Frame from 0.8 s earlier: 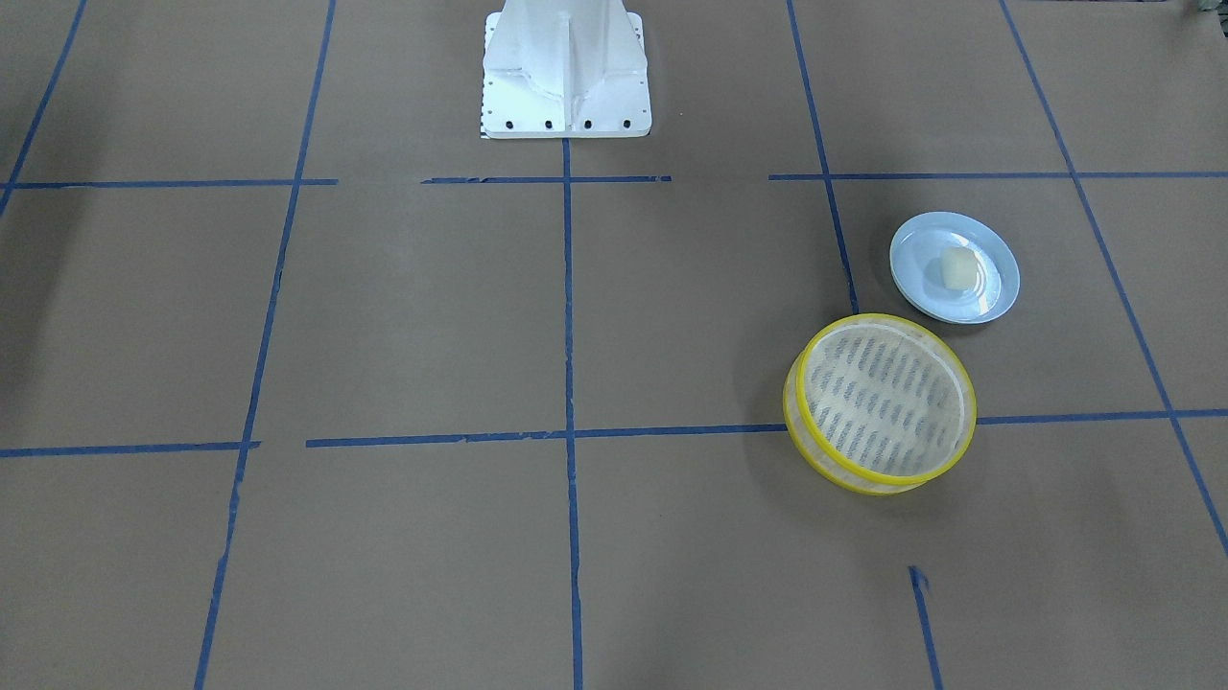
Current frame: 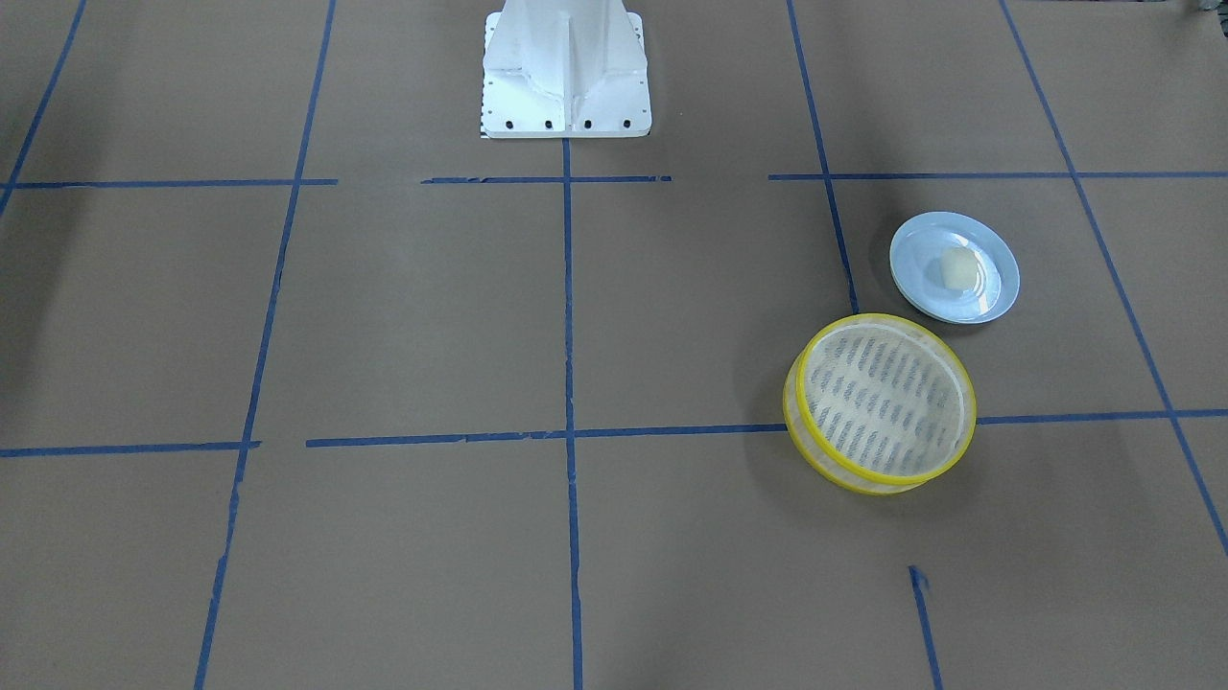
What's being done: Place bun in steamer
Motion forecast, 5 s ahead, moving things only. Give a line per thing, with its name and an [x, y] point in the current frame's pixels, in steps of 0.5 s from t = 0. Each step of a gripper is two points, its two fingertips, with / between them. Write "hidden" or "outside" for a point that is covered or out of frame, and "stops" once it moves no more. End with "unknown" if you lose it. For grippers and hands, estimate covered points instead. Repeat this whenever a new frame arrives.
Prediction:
white bun: [957, 268] [957, 268] [957, 268] [957, 268] [957, 268] [957, 268] [958, 269] [958, 270] [956, 268] [964, 308] [946, 352]
robot's left gripper: outside outside/[1179, 251] [1146, 276]/[1087, 265] [1060, 270]/[1005, 267] [999, 262]/[945, 261] [981, 262]/[926, 260] [978, 269]/[928, 266] [963, 272]/[937, 271] [957, 272]/[935, 270] [968, 298]/[947, 296] [945, 383]/[921, 383]

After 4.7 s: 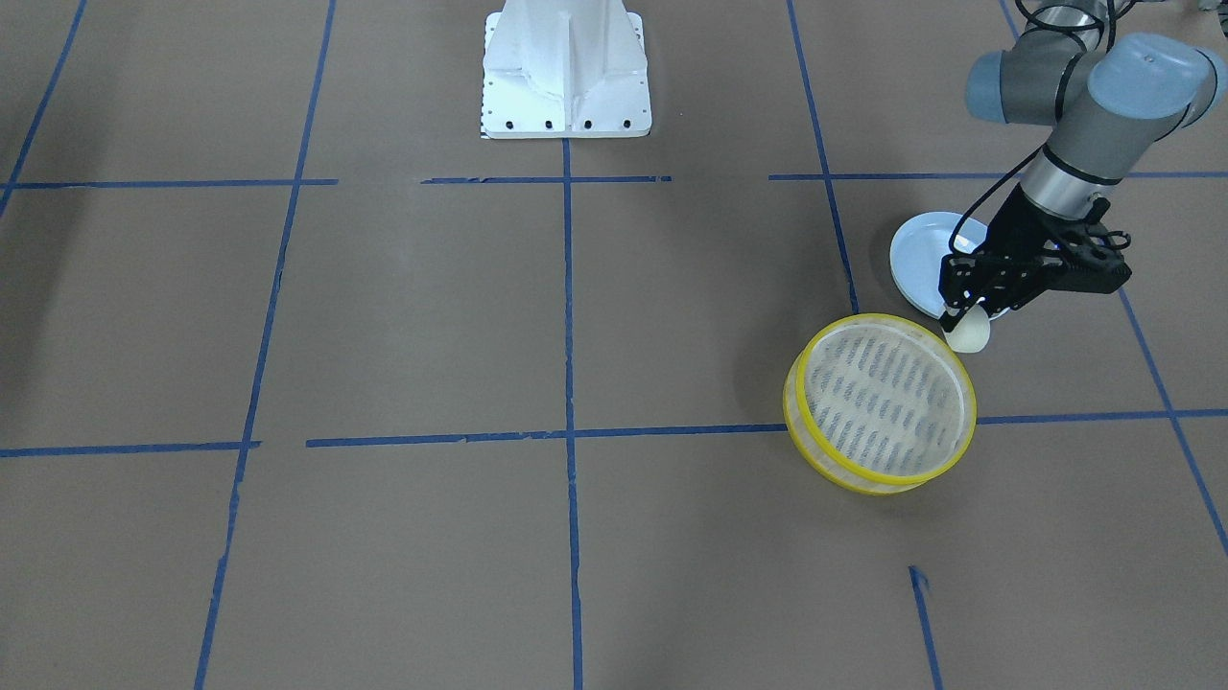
white bun: [967, 330] [931, 366] [897, 400] [891, 396] [884, 393] stops
robot's left gripper: [967, 328]/[944, 327] [933, 401]/[908, 402] [901, 396]/[875, 398] [893, 391]/[865, 393] [889, 389]/[862, 391] [894, 386]/[856, 389] [909, 386]/[860, 388] [1094, 394]/[1022, 391] outside/[1204, 341] outside outside

